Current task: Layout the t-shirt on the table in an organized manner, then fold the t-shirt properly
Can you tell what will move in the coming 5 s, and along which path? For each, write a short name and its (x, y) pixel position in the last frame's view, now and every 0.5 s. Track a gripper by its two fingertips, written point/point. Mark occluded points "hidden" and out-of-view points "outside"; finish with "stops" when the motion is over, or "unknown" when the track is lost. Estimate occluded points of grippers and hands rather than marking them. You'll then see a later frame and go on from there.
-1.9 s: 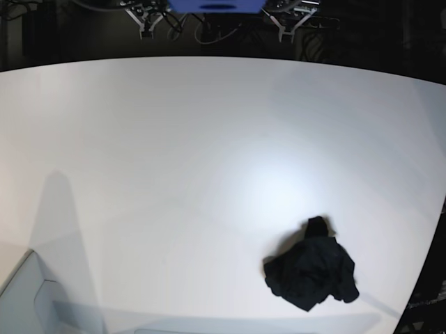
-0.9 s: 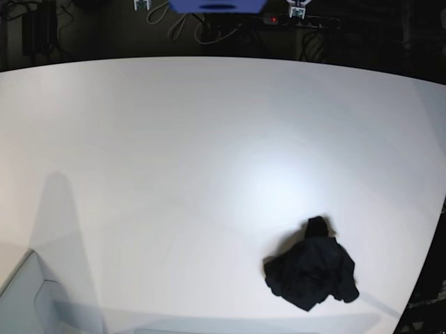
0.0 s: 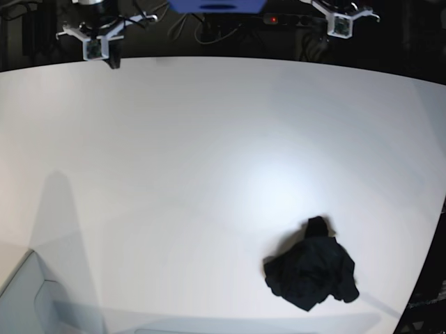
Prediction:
black t-shirt: (312, 270) (312, 270) (312, 270) (312, 270) (312, 270) (317, 228) (318, 186) (296, 188) (273, 189) stops
robot's left gripper: (318, 45)/(318, 45) (349, 122)/(337, 123) (358, 224)/(327, 230) (340, 248)/(314, 254) (326, 243)/(326, 243) (328, 235)/(327, 236) (332, 155)/(331, 155) (253, 209)/(252, 209) (238, 256)/(206, 256) (346, 196)/(312, 210) (333, 230)/(303, 249)
robot's right gripper: (118, 66)/(117, 66) (118, 128)/(117, 128) (147, 155)/(123, 159) (148, 142)/(123, 145) (148, 137)/(124, 141) (148, 147)/(124, 150) (146, 169)/(121, 172) (154, 156)/(130, 159) (128, 137)/(105, 138) (127, 140)/(104, 140) (133, 139)/(110, 139)

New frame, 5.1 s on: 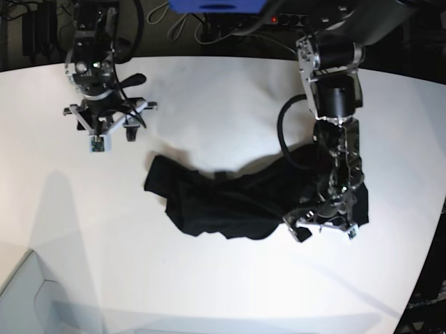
black t-shirt: (273, 189) (269, 191) (262, 199) (268, 185) (275, 171) (290, 159) (308, 151) (308, 151) (308, 152) (306, 156) (304, 158)
robot's left gripper: (326, 223)/(297, 241) (310, 226)/(309, 227) (325, 259)/(324, 260) (356, 194)/(355, 195) (364, 151)/(363, 152) (375, 150)/(374, 151) (399, 159)/(398, 161) (397, 154)/(396, 155) (394, 150)/(394, 151) (395, 153)/(394, 154) (399, 175)/(398, 176)
robot's right gripper: (133, 139)/(110, 139) (133, 139)/(110, 139) (136, 140)/(113, 141) (176, 141)/(152, 147) (189, 139)/(161, 147) (213, 145)/(184, 157) (230, 144)/(202, 158) (242, 153)/(214, 168) (239, 169)/(211, 183) (226, 183)/(224, 183) (189, 191)/(188, 192)

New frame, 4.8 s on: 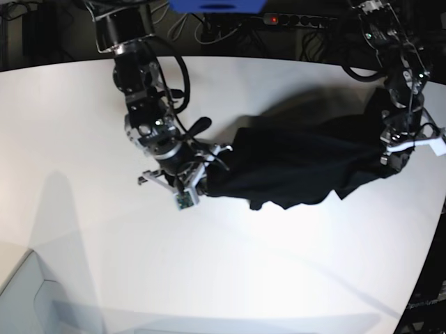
black t-shirt: (303, 159) (305, 158) (307, 157) (308, 157) (308, 157) (304, 176) (270, 230) (238, 280) (232, 300) (231, 291) (226, 281)
robot's left gripper: (398, 170)/(397, 171) (400, 177)/(399, 178) (398, 177)/(397, 178) (397, 175)/(396, 176) (394, 171)/(393, 172) (392, 192)/(391, 193) (357, 294)/(356, 295) outside outside outside outside
robot's right gripper: (204, 192)/(203, 193) (183, 185)/(181, 186) (223, 159)/(203, 169) (240, 159)/(212, 176) (245, 159)/(219, 175) (211, 192)/(209, 193) (177, 292)/(174, 293) outside outside outside outside

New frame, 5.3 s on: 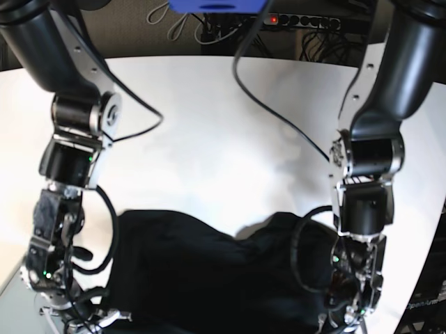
black t-shirt: (223, 278) (222, 272) (226, 265) (226, 265) (226, 265) (226, 265) (242, 246) (261, 228) (270, 219) stops
robot's left gripper: outside outside (341, 266)/(326, 275) (324, 227)/(311, 236) (305, 233)/(292, 242) (302, 230)/(301, 231) (341, 198)/(339, 199) (396, 182)/(395, 183) (392, 177)/(391, 178) stops
robot's right gripper: outside (97, 325)/(81, 322) (100, 275)/(74, 274) (113, 235)/(86, 235) (116, 235)/(90, 235) (119, 231)/(93, 231) (128, 210)/(105, 209) (135, 199)/(112, 198) (137, 201)/(114, 200) (137, 194)/(120, 193) (138, 189)/(118, 188)

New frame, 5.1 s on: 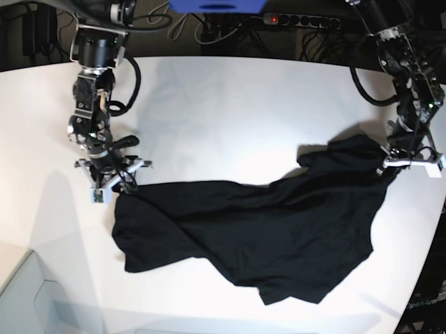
black t-shirt: (270, 219) (270, 219) (272, 220) (272, 220) (272, 220) (272, 220) (271, 221) (264, 226) stops
robot's left gripper: (392, 175)/(391, 176) (392, 175)/(391, 176) (398, 189)/(397, 189) (398, 187)/(397, 188) (396, 185)/(396, 186) (397, 186)/(396, 187) (396, 184)/(395, 185) (396, 180)/(395, 180) stops
robot's right gripper: (135, 188)/(123, 188) (134, 186)/(133, 186) (123, 189)/(122, 189) (139, 189)/(118, 191) (137, 197)/(116, 198) (134, 203)/(123, 203) (126, 218)/(124, 218) (120, 318)/(119, 318) (131, 294)/(102, 292) (144, 199)/(115, 200) (156, 200)/(131, 200)

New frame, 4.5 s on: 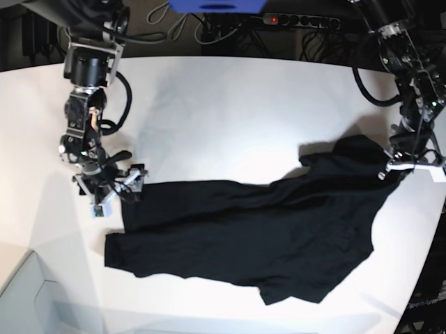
black t-shirt: (266, 223) (266, 223) (265, 221) (259, 214) (252, 207) (243, 193) (234, 177) (236, 171) (236, 171) (239, 174) (242, 167)
robot's left gripper: (396, 181)/(395, 182) (394, 180)/(393, 181) (395, 181)/(395, 181) (418, 213)/(417, 214) (412, 216)/(411, 217) (391, 168)/(390, 168) (387, 162)/(372, 170) (399, 220)/(389, 232) (330, 230)/(323, 232) (343, 207)/(343, 207) (360, 168)/(360, 168)
robot's right gripper: (142, 201)/(114, 202) (157, 199)/(130, 199) (141, 191)/(140, 191) (74, 233)/(72, 233) (59, 225)/(57, 225) (103, 147)/(101, 147) (101, 130)/(83, 130) (107, 129)/(88, 130) (175, 111)/(166, 114) (165, 122)/(164, 122) (127, 175)/(126, 175)

